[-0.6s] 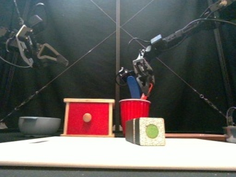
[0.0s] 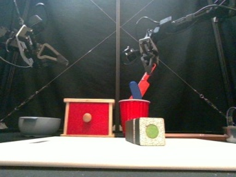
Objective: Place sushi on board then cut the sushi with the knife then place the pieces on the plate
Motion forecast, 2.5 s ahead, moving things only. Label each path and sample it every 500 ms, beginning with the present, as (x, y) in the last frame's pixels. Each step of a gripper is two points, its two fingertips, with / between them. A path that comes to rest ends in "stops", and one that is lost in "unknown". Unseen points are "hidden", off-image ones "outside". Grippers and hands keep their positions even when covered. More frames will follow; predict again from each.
red plastic knife: (142, 86) (147, 62) (153, 44) (151, 59) (145, 70) (142, 75)
robot's left gripper: (61, 63)/(61, 63) (65, 51)/(65, 51) (67, 28)/(67, 28) (80, 38)/(76, 28) (90, 48)/(84, 33) (99, 69)/(96, 58)
robot's right gripper: (145, 72)/(146, 73) (156, 48)/(156, 50) (172, 35)/(172, 37) (176, 49)/(175, 51) (172, 60)/(170, 62) (167, 62)/(166, 64)

